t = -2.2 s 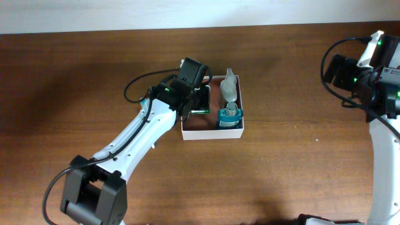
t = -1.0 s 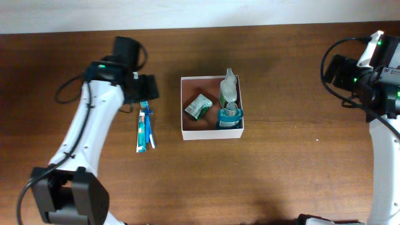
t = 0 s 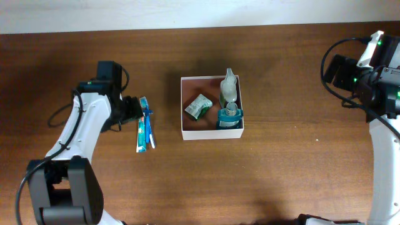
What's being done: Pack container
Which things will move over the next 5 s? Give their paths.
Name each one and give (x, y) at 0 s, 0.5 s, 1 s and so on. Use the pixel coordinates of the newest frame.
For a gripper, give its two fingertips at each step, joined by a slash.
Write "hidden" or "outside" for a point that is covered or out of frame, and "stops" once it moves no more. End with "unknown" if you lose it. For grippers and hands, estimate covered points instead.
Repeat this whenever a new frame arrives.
teal toothpaste tube: (141, 131) (141, 131) (141, 131) (141, 131) (141, 131) (141, 131) (141, 131) (141, 131) (141, 131) (139, 133) (144, 105)
robot's left gripper: (112, 125)/(137, 116) (121, 131)/(138, 125) (130, 126)/(140, 124) (130, 125)/(140, 123) (131, 126)/(143, 124) (131, 126)/(146, 123) (138, 123)/(149, 122) (138, 122)/(145, 122) (139, 125)/(146, 125) (138, 127)/(140, 127) (143, 98)/(145, 98)

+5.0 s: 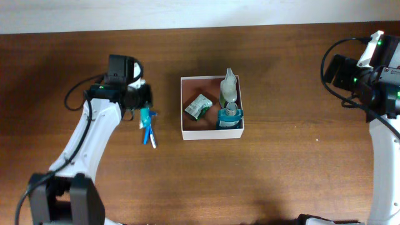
teal toothpaste tube: (144, 105) (195, 94) (201, 100) (202, 106) (212, 113) stops
robot's left gripper: (143, 98)/(145, 98) (198, 84)/(200, 84) (206, 92)/(208, 92) (198, 95)/(204, 95) (175, 98)/(198, 97) (138, 108)/(163, 105) (133, 107)/(157, 106) (130, 116)/(153, 115) (140, 124)/(154, 123) (146, 121)/(154, 121) (148, 121)/(154, 120)

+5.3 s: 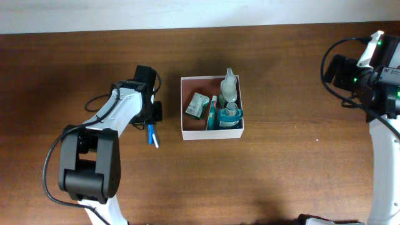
blue disposable razor: (150, 128) (148, 120) (154, 111) (185, 100) (189, 109) (192, 117) stops
blue and white toothbrush: (150, 122) (149, 124) (149, 126) (149, 126) (149, 126) (149, 126) (149, 126) (149, 126) (149, 126) (149, 121) (160, 102)
robot's left gripper: (150, 121)/(152, 120) (147, 123)/(149, 123) (151, 99)/(153, 99) (191, 87)/(193, 87) (192, 89)/(205, 89) (152, 98)/(166, 95) (141, 114)/(154, 110) (142, 123)/(155, 118) (146, 126)/(154, 123) (149, 125)/(149, 125) (150, 95)/(151, 95)

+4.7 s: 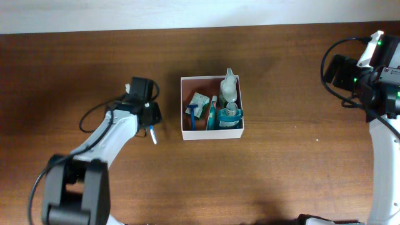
blue and white toothbrush: (149, 117) (168, 93) (185, 92) (197, 100) (204, 106) (208, 110) stops
robot's left gripper: (149, 117)/(149, 117) (165, 88)/(165, 88) (191, 87)/(191, 87) (197, 98)/(198, 98) (185, 96)/(205, 96) (112, 90)/(133, 81) (98, 98)/(126, 84) stops
robot's right gripper: (330, 65)/(364, 76) (330, 65)/(364, 76) (330, 65)/(364, 76) (330, 65)/(364, 76) (330, 65)/(364, 76) (330, 65)/(364, 76) (330, 65)/(364, 76) (330, 65)/(364, 76) (330, 63)/(364, 74) (327, 51)/(373, 49) (295, 121)/(336, 112)

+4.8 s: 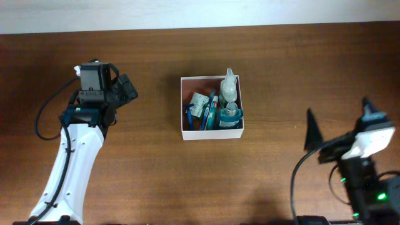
robot's right gripper: (307, 110)/(354, 101) (277, 135)/(312, 123) (270, 140)/(304, 128) (267, 142)/(299, 130) (265, 144)/(296, 133) (264, 145)/(295, 133) (252, 152)/(280, 135) stops

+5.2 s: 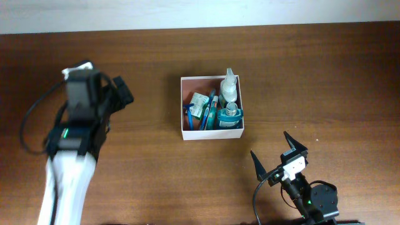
robot's left gripper: (89, 97)/(121, 83) (56, 136)/(95, 122) (74, 139)/(108, 129) (86, 136)/(117, 127) (89, 141)/(120, 134) (95, 143)/(125, 136) (99, 146)/(130, 140) stops

